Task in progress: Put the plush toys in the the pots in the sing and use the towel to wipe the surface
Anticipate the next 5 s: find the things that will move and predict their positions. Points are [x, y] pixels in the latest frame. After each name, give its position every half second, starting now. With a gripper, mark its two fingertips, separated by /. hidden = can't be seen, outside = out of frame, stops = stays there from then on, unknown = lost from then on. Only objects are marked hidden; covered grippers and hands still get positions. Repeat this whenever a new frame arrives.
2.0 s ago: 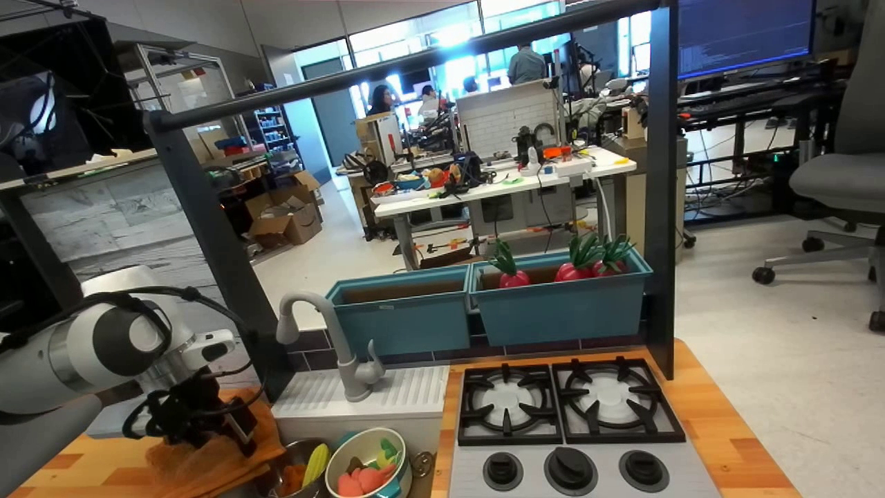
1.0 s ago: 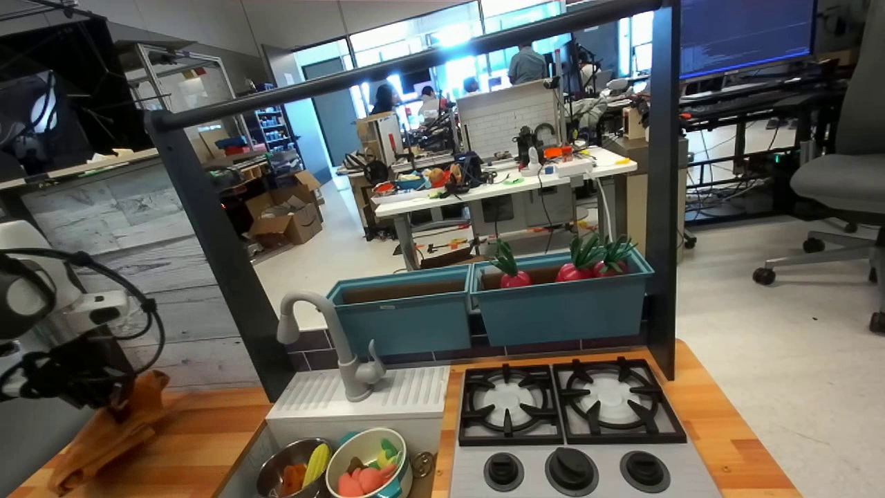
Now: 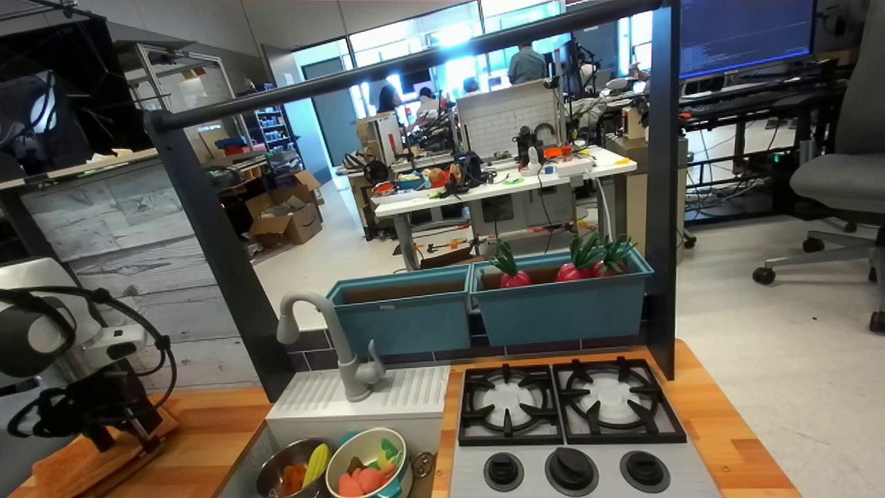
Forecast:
orange towel: [104, 454] [103, 454] [95, 454] [94, 452] [151, 448] [171, 447] [148, 447] [126, 447] [122, 447] [92, 454] [122, 449]
gripper: [154, 447]/[111, 447] [150, 449]/[107, 450] [137, 442]/[93, 443] [151, 455]/[110, 458] [178, 455]/[141, 456] [250, 459]/[220, 454] [167, 431]/[130, 436] [135, 442]/[96, 452] [139, 453]/[100, 458] [118, 478]/[77, 489] [130, 471]/[96, 482]

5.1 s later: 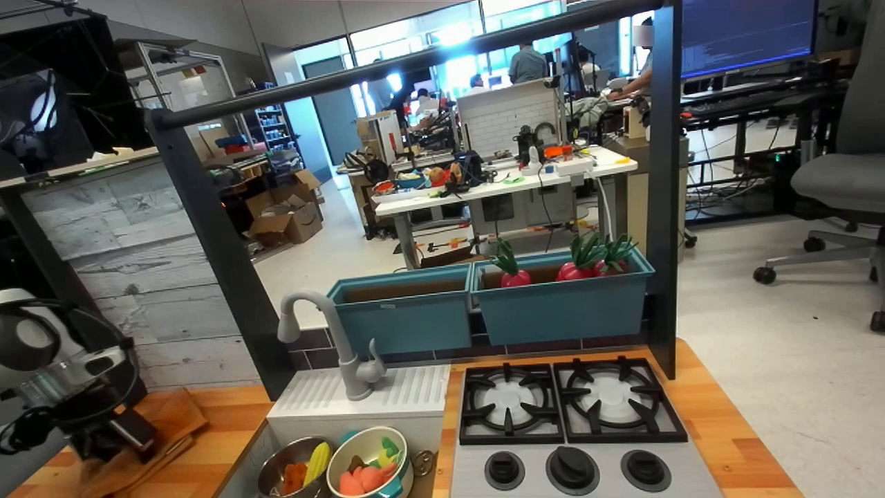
orange towel: [140, 445] [167, 441] [86, 454] [123, 447] [153, 444] [134, 446] [116, 448] [163, 442] [130, 449] [82, 460] [151, 450]
gripper: [155, 463]/[125, 472] [185, 451]/[162, 456] [110, 468]/[78, 471] [135, 471]/[113, 466] [205, 463]/[198, 448] [144, 472]/[129, 457] [109, 482]/[89, 467] [203, 459]/[193, 437] [143, 476]/[123, 460] [85, 496]/[53, 489] [205, 462]/[188, 447]

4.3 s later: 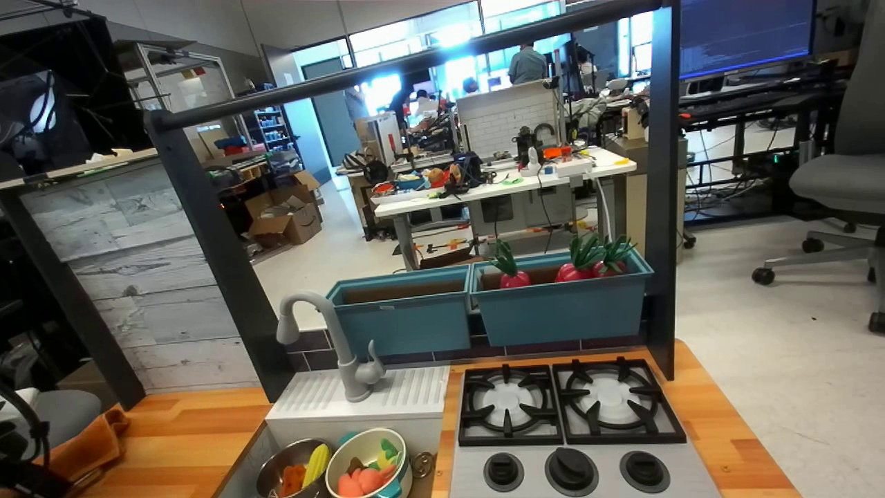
orange towel: [59, 463] [128, 454] [197, 444] [118, 448] [108, 446] [119, 442] [131, 437] [159, 435] [165, 438] [87, 456] [89, 453]
gripper: outside/[42, 494] [163, 470]/[142, 457] [236, 463]/[223, 443] [130, 476]/[109, 461] [162, 463]/[147, 444] [228, 449]/[218, 425] [148, 457]/[132, 441] [162, 459]/[150, 443] [190, 467]/[182, 449] [96, 492]/[74, 485] [88, 492]/[63, 486]

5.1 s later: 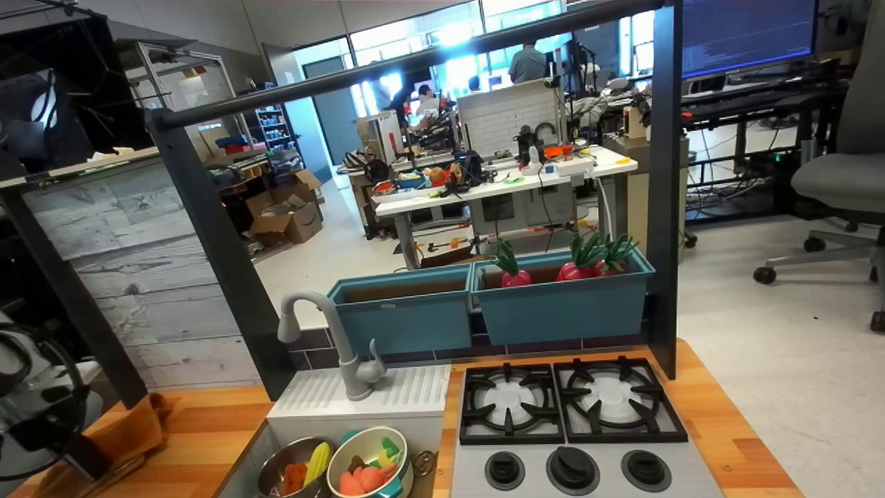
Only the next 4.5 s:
orange towel: [97, 451] [117, 447] [138, 442] [168, 437] [187, 438] [125, 446] [88, 451] [87, 452] [86, 453] [80, 452]
gripper: [113, 486]/[93, 476] [208, 466]/[200, 449] [137, 469]/[119, 459] [136, 462]/[117, 454] [221, 445]/[209, 441] [155, 448]/[131, 453] [120, 458]/[91, 468] [197, 445]/[176, 454] [146, 457]/[117, 464] [95, 456]/[58, 471]

